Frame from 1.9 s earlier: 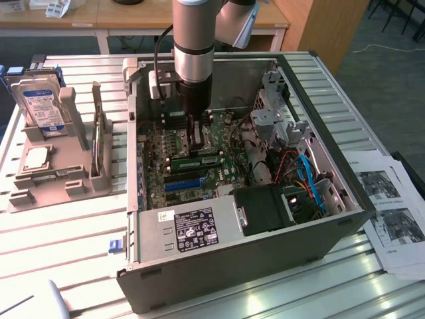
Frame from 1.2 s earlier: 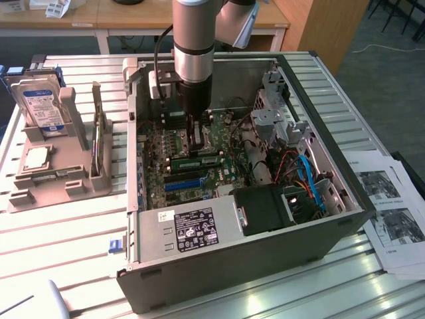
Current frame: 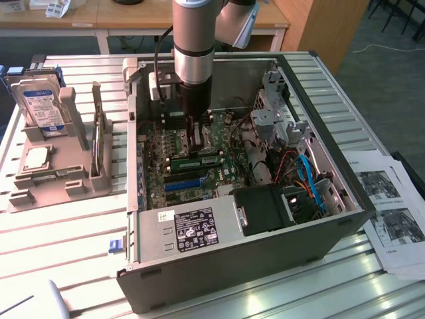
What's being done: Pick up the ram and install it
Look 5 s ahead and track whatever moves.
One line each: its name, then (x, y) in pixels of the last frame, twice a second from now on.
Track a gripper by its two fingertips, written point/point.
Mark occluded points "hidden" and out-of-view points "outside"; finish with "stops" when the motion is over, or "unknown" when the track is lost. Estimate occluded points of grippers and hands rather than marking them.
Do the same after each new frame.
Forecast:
black two-finger gripper: (193, 158)/(193, 156) (193, 159)/(193, 157) (193, 159)/(193, 157) (193, 159)/(193, 157) (193, 160)/(193, 158) (193, 160)/(193, 158) (193, 160)/(193, 158) (193, 160)/(193, 158) (193, 158)/(193, 156) (193, 154)/(193, 152) (194, 149)/(194, 147)

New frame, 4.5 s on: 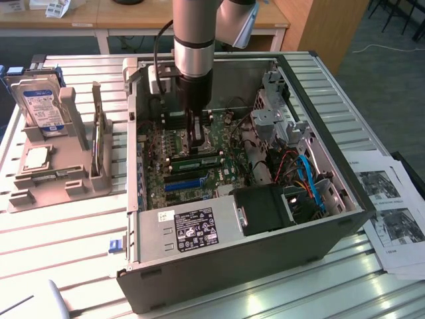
black two-finger gripper: (193, 154)/(193, 152) (194, 149)/(194, 147) (194, 144)/(194, 142) (194, 139)/(194, 137) (195, 134)/(195, 132) (195, 131)/(195, 129) (195, 129)/(195, 127) (195, 127)/(195, 125) stops

